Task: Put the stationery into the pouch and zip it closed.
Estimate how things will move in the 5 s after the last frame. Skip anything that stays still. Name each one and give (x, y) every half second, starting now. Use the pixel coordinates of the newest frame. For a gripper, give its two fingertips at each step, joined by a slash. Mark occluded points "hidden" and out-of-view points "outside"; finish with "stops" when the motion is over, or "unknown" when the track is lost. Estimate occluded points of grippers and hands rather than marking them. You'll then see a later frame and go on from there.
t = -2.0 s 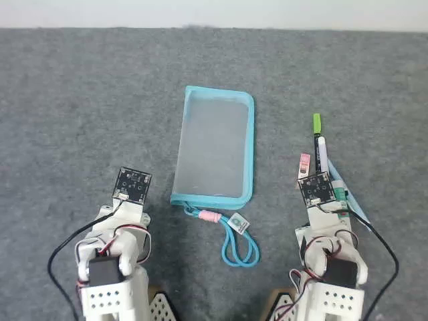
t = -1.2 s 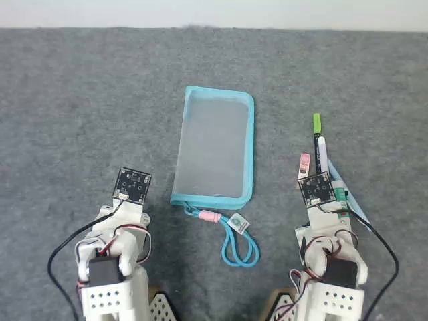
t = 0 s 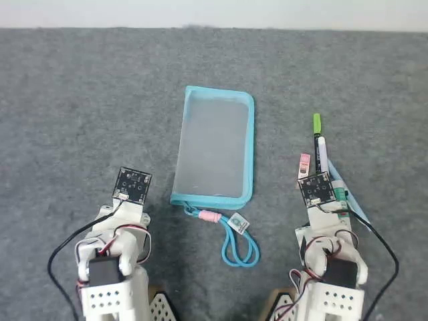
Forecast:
white pen: (326, 177) (326, 177) (326, 177) (326, 177) (326, 177) (326, 177) (326, 177) (326, 177) (326, 177) (325, 177) (330, 167)
right gripper: (317, 225)/(322, 224) (317, 225)/(322, 224) (317, 225)/(322, 224) (317, 225)/(322, 224) (317, 225)/(322, 224) (317, 225)/(322, 224) (326, 218)/(332, 217) (324, 197)/(335, 194) (322, 177)/(337, 172) (320, 174)/(333, 170) (326, 167)/(334, 164)

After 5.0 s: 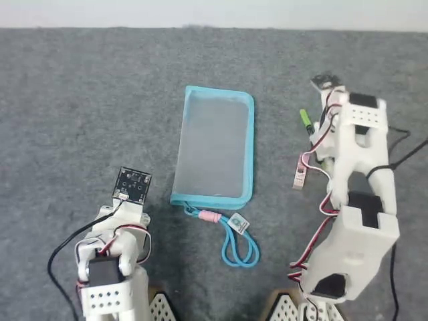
white pen: (330, 167) (330, 160) hidden (409, 169) (406, 169) (402, 176) stops
green and black highlighter: (317, 144) (321, 154) (343, 157) (347, 158) (347, 158) (347, 158) (347, 158) (348, 158) (348, 158) (366, 167) (387, 180)
right gripper: (326, 167)/(334, 164) (326, 162)/(334, 158) (363, 165)/(371, 162) (397, 163)/(405, 161) (400, 160)/(413, 156) (394, 156)/(413, 151) (381, 156)/(399, 151) (356, 164)/(373, 158) (346, 166)/(357, 161) (363, 170)/(371, 167) (384, 178)/(394, 175)

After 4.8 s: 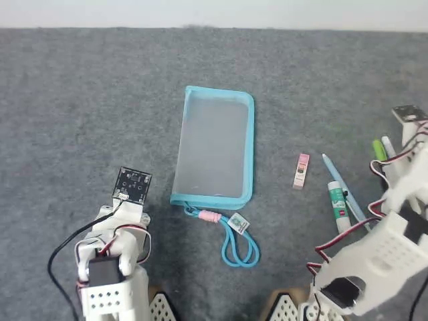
light blue pen: (347, 193) (347, 193) (347, 193) (347, 193) (348, 191) (378, 185) (377, 189) hidden hidden hidden hidden
green and white glue stick: (340, 207) (340, 207) (340, 207) (340, 207) (332, 213) (332, 213) (332, 213) (332, 213) (334, 213) (342, 213) hidden
right gripper: (385, 178)/(393, 175) (383, 178)/(397, 174) (353, 177)/(368, 173) (340, 193)/(355, 186) (341, 193)/(352, 187) (374, 185)/(382, 183) (371, 187)/(385, 183) (341, 200)/(359, 194) (322, 209)/(342, 203) (335, 207)/(348, 202) (346, 194)/(360, 190)

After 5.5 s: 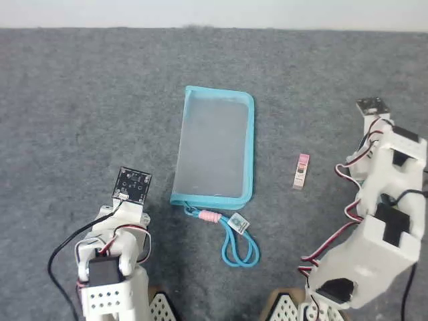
blue-trimmed mesh zipper pouch: (214, 146) (214, 146) (214, 146) (214, 146) (214, 146) (214, 146) (214, 146) (214, 146) (218, 145) (222, 139) (225, 130)
pink eraser: (301, 171) (301, 171) (301, 171) (298, 171) (339, 177) (347, 182) stops
right gripper: (358, 182)/(372, 179) (352, 171)/(372, 168) (293, 163)/(313, 162) (292, 171)/(307, 170) (333, 176)/(345, 174) (340, 177)/(357, 175) (270, 195)/(285, 187) (218, 208)/(230, 197) (232, 189)/(244, 180) (248, 173)/(261, 165) (246, 171)/(259, 162)

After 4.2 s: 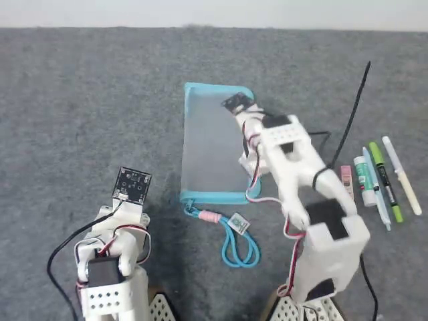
blue-trimmed mesh zipper pouch: (221, 144) (223, 135) (226, 127) (228, 123) (229, 120) (229, 120) (231, 120) (233, 119) (232, 124) (231, 130) (230, 130)
left gripper: (126, 218)/(131, 219) (126, 218)/(131, 219) (126, 218)/(131, 219) (126, 218)/(131, 219) (126, 218)/(131, 219) (126, 218)/(131, 219) (126, 218)/(131, 219) (120, 207)/(127, 208) (139, 188)/(158, 194) (164, 167)/(199, 179) (169, 164)/(206, 179)
right gripper: (249, 175)/(262, 167) (247, 172)/(260, 164) (245, 170)/(258, 161) (229, 185)/(241, 175) (209, 205)/(220, 194) (210, 212)/(222, 201) (215, 209)/(222, 203) (230, 197)/(236, 192) (229, 194)/(235, 190) (225, 195)/(231, 190) (226, 186)/(232, 180)

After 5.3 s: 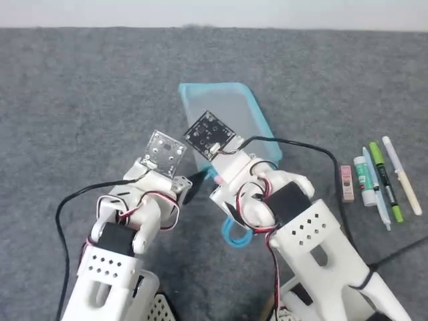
blue-trimmed mesh zipper pouch: (229, 128) (223, 125) (227, 126) (231, 138) (234, 151) (211, 138) (204, 138) (202, 140) stops
left gripper: (165, 158)/(207, 171) (148, 151)/(193, 159) (146, 151)/(189, 158) (152, 156)/(179, 161) (158, 160)/(169, 165) (152, 158)/(162, 161) (150, 159)/(158, 161) (148, 160)/(156, 162) (148, 162)/(156, 164) stops
right gripper: (221, 188)/(227, 183) (229, 191)/(235, 186) (247, 183)/(253, 179) (231, 201)/(237, 195) (215, 218)/(220, 211) (271, 188)/(276, 183) (289, 186)/(303, 178) (323, 186)/(343, 177) (378, 183)/(396, 176) (399, 187)/(415, 181) (403, 189)/(413, 184)

